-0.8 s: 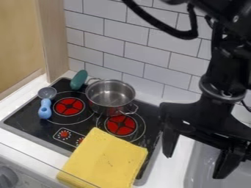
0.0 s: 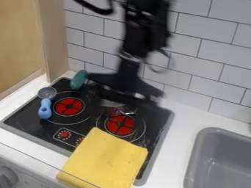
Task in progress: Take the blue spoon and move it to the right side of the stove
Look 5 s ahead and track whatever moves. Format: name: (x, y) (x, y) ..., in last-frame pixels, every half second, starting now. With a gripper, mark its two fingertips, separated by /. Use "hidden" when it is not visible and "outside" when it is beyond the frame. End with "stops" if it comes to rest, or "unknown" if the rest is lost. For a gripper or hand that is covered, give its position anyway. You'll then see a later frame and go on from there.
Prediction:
blue-handled spoon: (46, 102) (46, 102) (46, 102) (46, 102) (46, 102) (56, 98) (72, 91) (92, 89) (126, 105) (160, 122) (180, 132)
black robot gripper: (93, 121)/(135, 133) (42, 104)/(81, 110) (32, 103)/(68, 108) (33, 109)/(65, 111) (36, 111)/(58, 112) (48, 106)/(64, 106) (63, 101)/(82, 100) (83, 100)/(102, 98) (118, 115)/(135, 113) (152, 131)/(168, 129) (170, 140)/(189, 138)

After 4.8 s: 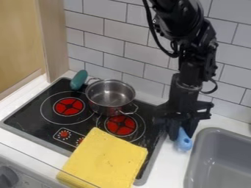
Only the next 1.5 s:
black robot gripper: (173, 140)/(188, 138) (166, 141)/(190, 139) (150, 130)/(181, 130) (120, 103)/(155, 104)

